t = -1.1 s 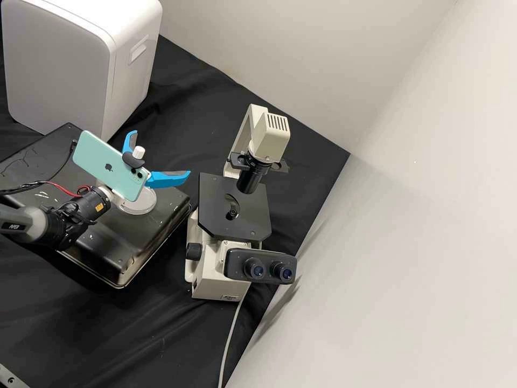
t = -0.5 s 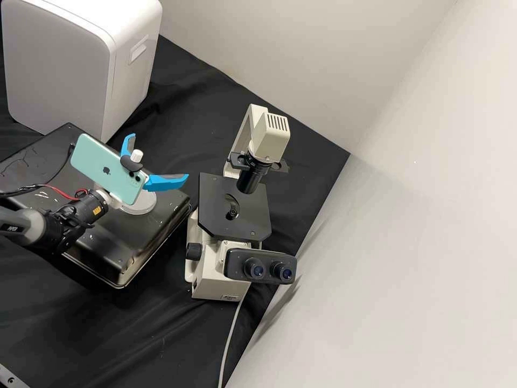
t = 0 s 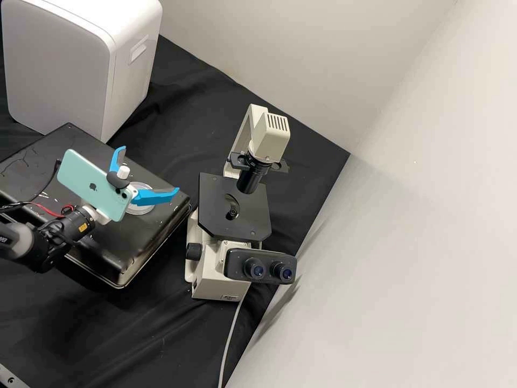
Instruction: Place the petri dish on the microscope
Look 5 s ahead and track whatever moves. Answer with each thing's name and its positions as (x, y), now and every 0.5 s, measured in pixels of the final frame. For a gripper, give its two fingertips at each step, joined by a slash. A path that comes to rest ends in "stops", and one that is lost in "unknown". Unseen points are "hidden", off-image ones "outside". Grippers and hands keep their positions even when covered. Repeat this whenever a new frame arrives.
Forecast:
clear round petri dish: (136, 198) (136, 198) (136, 198) (136, 198) (136, 198) (136, 198) (136, 198) (139, 199) (141, 199) (142, 199) (146, 200)
blue two-finger gripper: (125, 146)/(179, 188) (118, 157)/(171, 199) (115, 163)/(167, 204) (113, 166)/(166, 205) (112, 169)/(165, 207) (111, 171)/(164, 208) (118, 173)/(169, 210) (123, 173)/(174, 213) (126, 172)/(177, 213) (129, 172)/(178, 212) (138, 174)/(177, 208)

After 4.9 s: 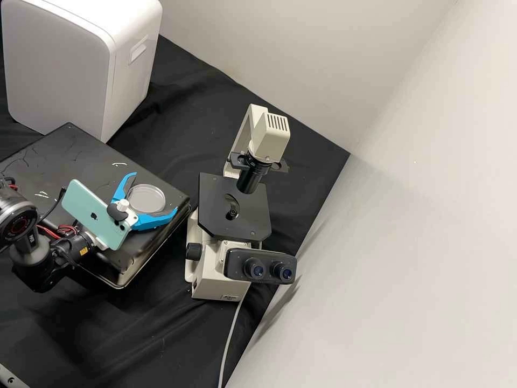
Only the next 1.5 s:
blue two-finger gripper: (136, 173)/(177, 209) (143, 176)/(176, 206) (149, 180)/(174, 203) (152, 183)/(173, 204)

